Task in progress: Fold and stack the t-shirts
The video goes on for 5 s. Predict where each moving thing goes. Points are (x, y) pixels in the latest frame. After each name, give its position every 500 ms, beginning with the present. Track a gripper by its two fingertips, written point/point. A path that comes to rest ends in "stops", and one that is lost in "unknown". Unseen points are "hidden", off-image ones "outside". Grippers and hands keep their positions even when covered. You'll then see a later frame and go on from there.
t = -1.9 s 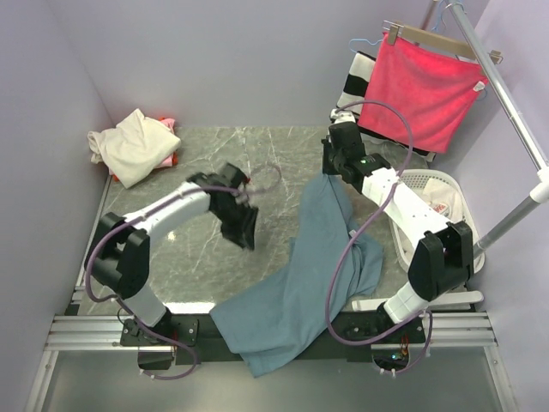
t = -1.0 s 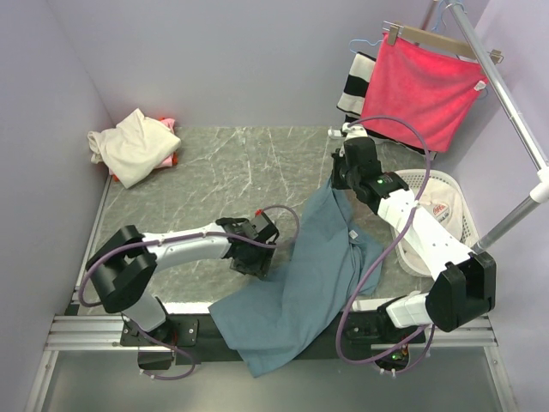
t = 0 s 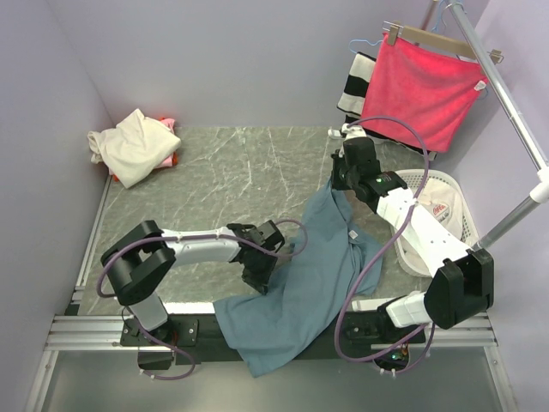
blue-grey t-shirt: (301, 288) (288, 241) (270, 212) (273, 175) (275, 216) (273, 243) (266, 219) (264, 213) (264, 215) (264, 215) (265, 220)
robot's left gripper: (264, 293)/(264, 293) (229, 202)/(229, 202) (201, 172)/(201, 172) (164, 121)/(165, 121) (171, 135)/(173, 136) (209, 156)/(209, 156) (200, 149)/(200, 149) (184, 154)/(205, 155) (216, 182)/(239, 181) (229, 210)/(249, 208) (217, 223)/(238, 220)
robot's right gripper: (333, 177)/(333, 177) (348, 170)/(348, 170) (360, 157)/(360, 157) (385, 141)/(385, 141) (399, 163)/(399, 163) (334, 148)/(334, 148) (338, 148)/(338, 148) (330, 141)/(336, 142) (328, 172)/(340, 173) (297, 215)/(307, 216) (312, 226)/(322, 229)

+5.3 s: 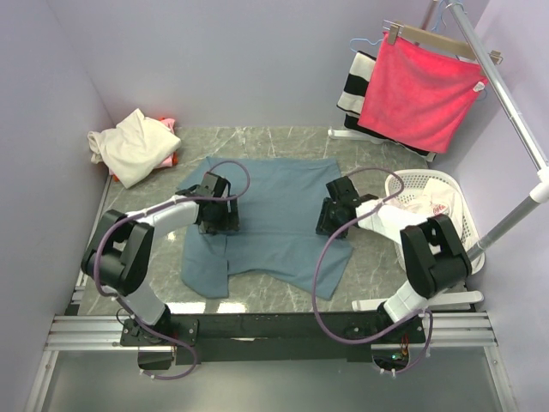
robot's left gripper: (215, 233)/(237, 230) (224, 237)/(229, 237) (226, 237)/(226, 237) (205, 223)/(205, 223) (156, 236)/(156, 236) (128, 225)/(157, 215) (151, 199)/(176, 187) (151, 199)/(172, 185) (163, 177)/(163, 177) (147, 159)/(165, 148) (190, 179)/(215, 174)
robot's right gripper: (318, 232)/(330, 236) (330, 241)/(342, 244) (310, 234)/(319, 235) (307, 243)/(311, 243) (307, 243)/(312, 243) (316, 240)/(326, 240) (330, 201)/(340, 203) (329, 205)/(339, 207) (316, 231)/(322, 232) (318, 233)/(326, 235) (326, 224)/(335, 225)

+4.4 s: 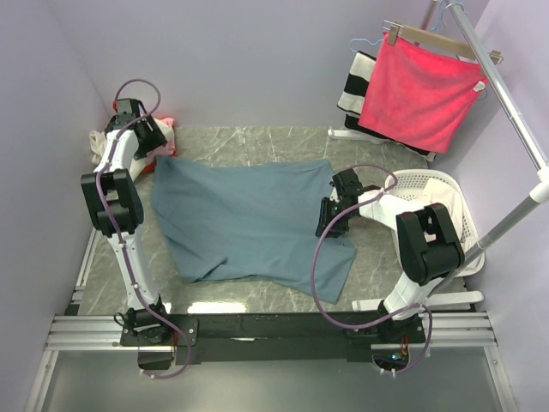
blue-grey t-shirt: (256, 224) (256, 224) (256, 224) (256, 225) (255, 232) (254, 239) (253, 246) (253, 246) (251, 248) (244, 256) (244, 256)
robot's left gripper: (147, 155)/(164, 145) (182, 170)/(208, 163) (203, 222)/(227, 218) (211, 262)/(232, 259) (209, 283)/(235, 284) (167, 194)/(189, 181) (156, 213)/(176, 198) (155, 214)/(174, 198) (159, 213)/(176, 197) (162, 212)/(179, 196) (161, 209)/(179, 193)
robot's right gripper: (317, 234)/(324, 235) (325, 226)/(333, 227) (306, 226)/(314, 227) (303, 264)/(311, 264) (313, 257)/(326, 258) (330, 178)/(342, 181) (325, 176)/(336, 179) (315, 175)/(319, 177) (308, 177)/(308, 177) (293, 261)/(301, 258) (298, 212)/(308, 213)

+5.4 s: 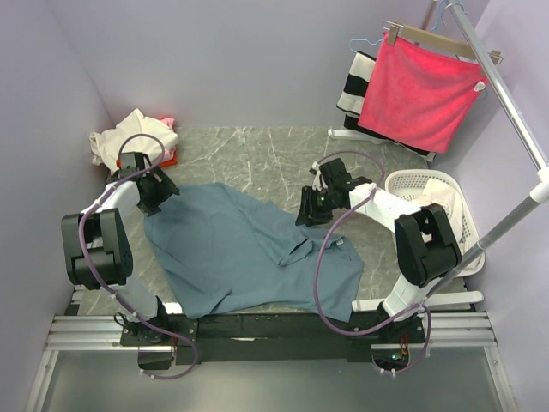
blue-grey t-shirt: (244, 256) (244, 256) (245, 255) (251, 250) (260, 244) (260, 243) (261, 242) (263, 238) (265, 230) (266, 226) (268, 235)
robot's left gripper: (161, 209)/(178, 193) (161, 209)/(178, 193) (160, 209)/(177, 194) (155, 209)/(174, 192) (146, 206)/(167, 189) (153, 197)/(173, 182) (173, 177)/(178, 174) (178, 171)/(178, 171) (177, 155)/(177, 155) (178, 165)/(178, 165) (174, 195)/(174, 195)
robot's right gripper: (296, 223)/(305, 224) (298, 241)/(305, 242) (303, 235)/(303, 235) (323, 182)/(323, 182) (340, 159)/(340, 159) (332, 164)/(332, 164) (332, 165)/(332, 165) (339, 162)/(339, 162) (345, 145)/(345, 145) (339, 174)/(339, 174) (353, 207)/(353, 207)

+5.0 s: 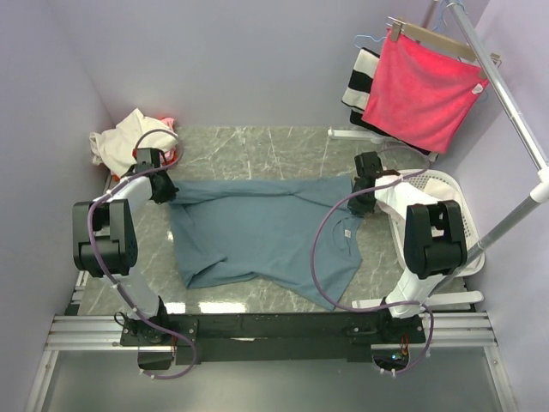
robot's left gripper: (173, 197)/(173, 197) (161, 198)/(162, 198) (148, 205)/(171, 193) (170, 187)/(194, 175) (173, 188)/(197, 176) (174, 191)/(198, 179) (175, 192)/(198, 180) stops
robot's right gripper: (355, 212)/(355, 212) (365, 215)/(365, 215) (350, 196)/(369, 203) (313, 187)/(328, 191) (311, 190)/(325, 192) (314, 192)/(327, 194) (315, 195)/(315, 195) (309, 196)/(319, 197) (308, 188)/(318, 189) (309, 190)/(318, 191) (314, 194)/(314, 194)

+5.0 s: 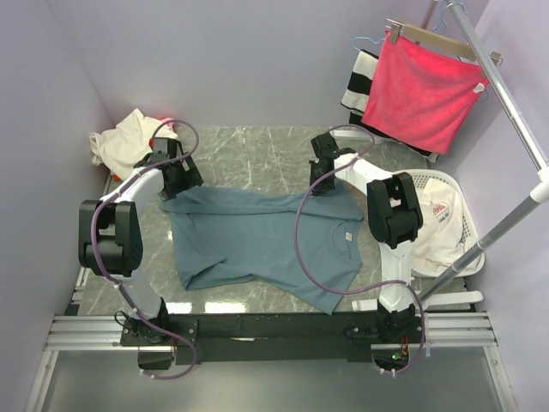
blue-grey t-shirt: (268, 239) (267, 240) (267, 242) (266, 243) (266, 243) (267, 239) (270, 228) (270, 217) stops
robot's left gripper: (176, 196)/(200, 184) (177, 197)/(200, 185) (177, 197)/(200, 185) (177, 197)/(200, 185) (180, 196)/(203, 184) (190, 198)/(212, 188) (199, 184)/(220, 175) (203, 180)/(227, 173) (210, 210)/(236, 211) (216, 235)/(242, 239) (216, 236)/(239, 237)
robot's right gripper: (314, 194)/(314, 194) (316, 193)/(316, 193) (317, 190)/(317, 190) (307, 229)/(307, 229) (310, 218)/(330, 219) (313, 204)/(330, 206) (313, 178)/(329, 182) (318, 169)/(337, 173) (297, 206)/(316, 206) (295, 224)/(313, 223) (297, 232)/(313, 231)

